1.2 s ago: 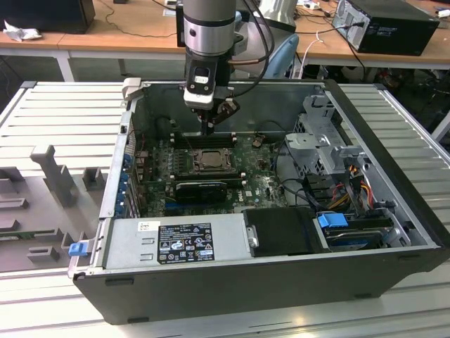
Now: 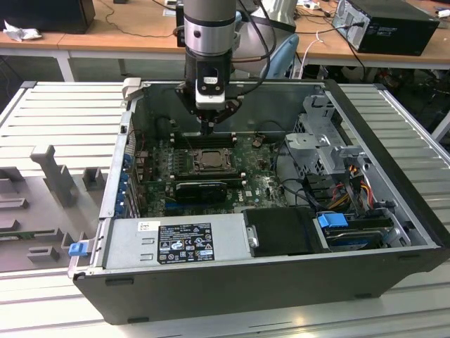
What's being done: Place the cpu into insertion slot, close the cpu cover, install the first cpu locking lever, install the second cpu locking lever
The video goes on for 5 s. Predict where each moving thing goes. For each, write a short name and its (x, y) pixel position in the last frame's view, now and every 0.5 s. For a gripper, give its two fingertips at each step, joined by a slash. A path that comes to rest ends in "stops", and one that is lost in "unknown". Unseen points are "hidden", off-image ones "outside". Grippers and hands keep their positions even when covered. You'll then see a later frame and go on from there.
metal CPU locking lever: (186, 139) (186, 139) (186, 139) (186, 139) (186, 139) (186, 139) (186, 139) (186, 139) (186, 139) (186, 139) (200, 142)
gripper: (207, 135)/(207, 135) (206, 135)/(206, 135) (206, 135)/(206, 135) (204, 136)/(204, 136) (200, 136)/(200, 136) (199, 137)/(199, 137) (186, 138)/(186, 138) (175, 139)/(175, 139) (174, 136)/(174, 136) (176, 134)/(175, 134) (189, 134)/(188, 134)

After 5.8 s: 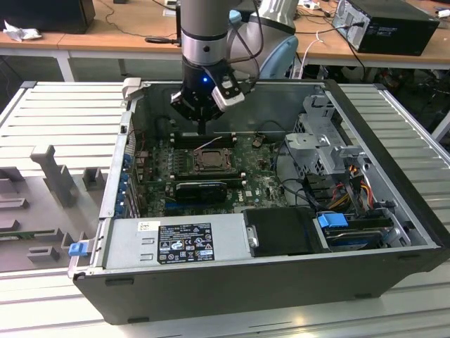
gripper: (202, 134)/(202, 134) (207, 138)/(207, 138) (210, 140)/(210, 140) (212, 140)/(211, 140) (213, 141)/(213, 141) (214, 143)/(214, 143) (216, 144)/(216, 144) (217, 145)/(216, 145) stops

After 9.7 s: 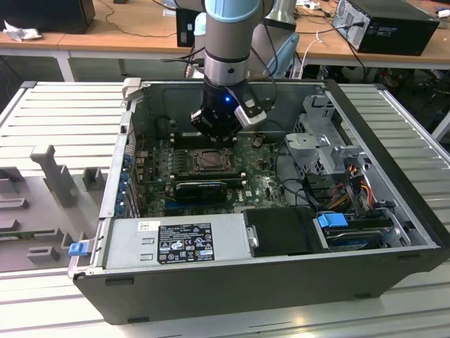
gripper: (218, 150)/(218, 150) (219, 146)/(218, 146) (219, 138)/(219, 138) (221, 139)/(220, 139) (221, 144)/(221, 144) (222, 146)/(221, 146) (222, 147)/(221, 147) (222, 150)/(222, 150) (222, 151)/(222, 151) (222, 156)/(222, 156) (222, 157)/(222, 157)

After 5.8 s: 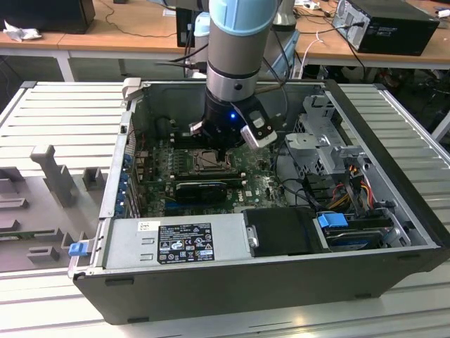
gripper: (220, 161)/(219, 161) (213, 164)/(212, 164) (207, 167)/(206, 167) (200, 167)/(200, 167) (199, 168)/(199, 168) (198, 170)/(198, 170) (198, 171)/(197, 171) (197, 174)/(197, 174) (193, 174)/(193, 174) (192, 173)/(192, 173) (190, 171)/(190, 171)

